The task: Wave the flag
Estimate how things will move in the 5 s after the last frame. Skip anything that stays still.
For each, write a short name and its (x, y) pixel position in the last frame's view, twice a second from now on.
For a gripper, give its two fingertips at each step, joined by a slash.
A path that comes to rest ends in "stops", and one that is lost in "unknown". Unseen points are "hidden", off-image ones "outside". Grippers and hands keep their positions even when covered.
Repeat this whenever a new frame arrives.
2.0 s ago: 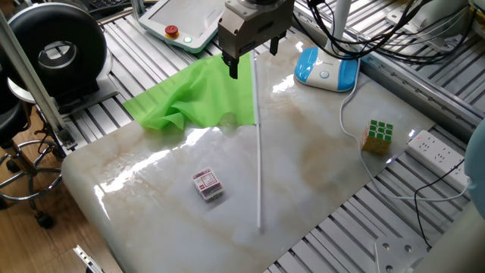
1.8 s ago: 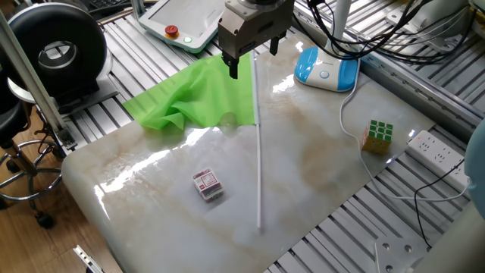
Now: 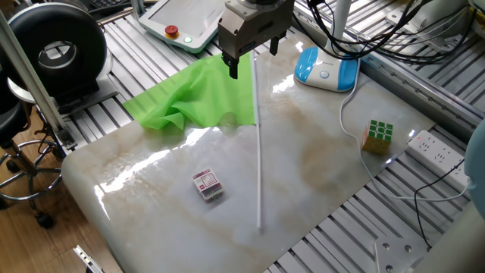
gripper: (235, 74)/(273, 53) (235, 74)/(273, 53) (235, 74)/(273, 53) (246, 65)/(249, 64) (238, 65)/(241, 65) (233, 65)/(236, 65) (234, 64)/(237, 64) (236, 64)/(239, 63) (243, 63)/(245, 63) (240, 56)/(249, 54) (242, 53)/(256, 51)

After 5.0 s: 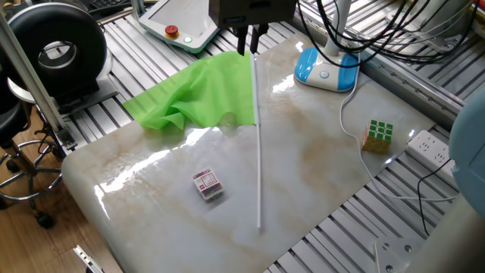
gripper: (242, 53)/(256, 51) (246, 49)/(268, 47) (243, 46)/(276, 42) (243, 41)/(276, 38) (237, 45)/(272, 46) (243, 48)/(266, 49) (243, 51)/(266, 52) (242, 53)/(265, 54) (241, 52)/(263, 51) (239, 51)/(260, 51) (229, 49)/(261, 49)

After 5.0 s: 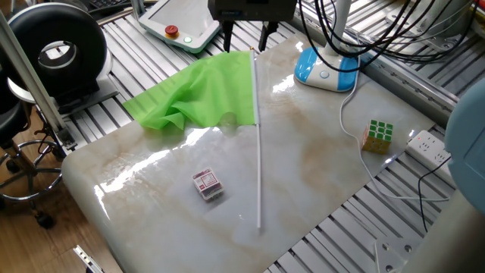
gripper: (229, 49)/(261, 50) (229, 49)/(262, 49) (231, 56)/(263, 56) (234, 69)/(266, 68) (231, 85)/(260, 84) (227, 94)/(255, 93) (226, 97)/(253, 95) (228, 99)/(255, 97) (231, 105)/(259, 102) (233, 106)/(260, 103) (234, 108)/(261, 105)

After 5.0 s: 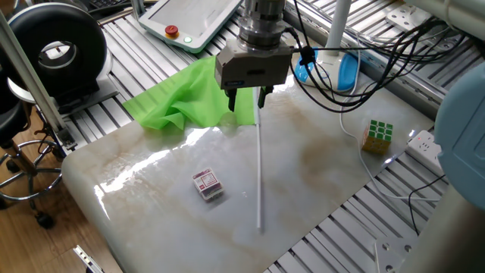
gripper: (234, 109)/(262, 106) (236, 119)/(263, 116) (239, 127)/(265, 124) (238, 131)/(263, 128) (237, 133)/(262, 131) (239, 133)/(264, 134) (246, 134)/(263, 135) (249, 135)/(264, 136) (254, 137)/(263, 137) stops

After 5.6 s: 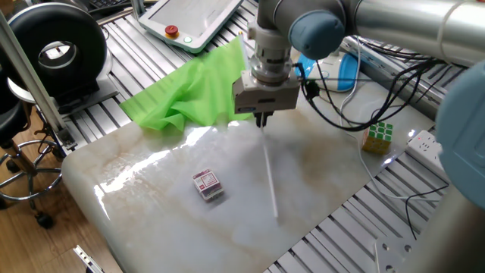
green flag with white pole: (207, 97) (206, 93) (205, 89) stops
gripper: (262, 124)/(265, 123) (262, 111)/(265, 111) (257, 100)/(260, 99) (254, 95)/(257, 95) (255, 94)/(258, 94) (256, 94)/(259, 94) (256, 98)/(259, 98) stops

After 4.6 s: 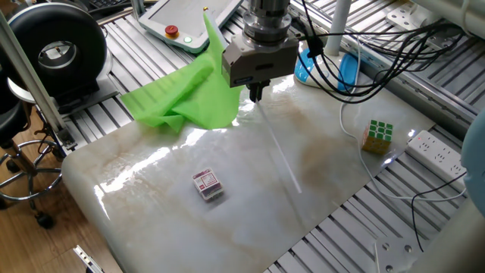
green flag with white pole: (204, 89) (205, 87) (208, 83) (214, 74) (226, 71) (230, 72) (226, 70) (216, 62) (205, 55) (199, 53) (198, 58)
gripper: (256, 99)/(259, 98) (259, 96)/(262, 95) (271, 81)/(274, 80) (286, 55)/(289, 54) (291, 35)/(294, 34) (285, 27)/(289, 26) (286, 23)/(290, 22) (292, 12)/(295, 10) (280, 7)/(282, 5) (240, 20)/(244, 19) (242, 20)/(245, 20)

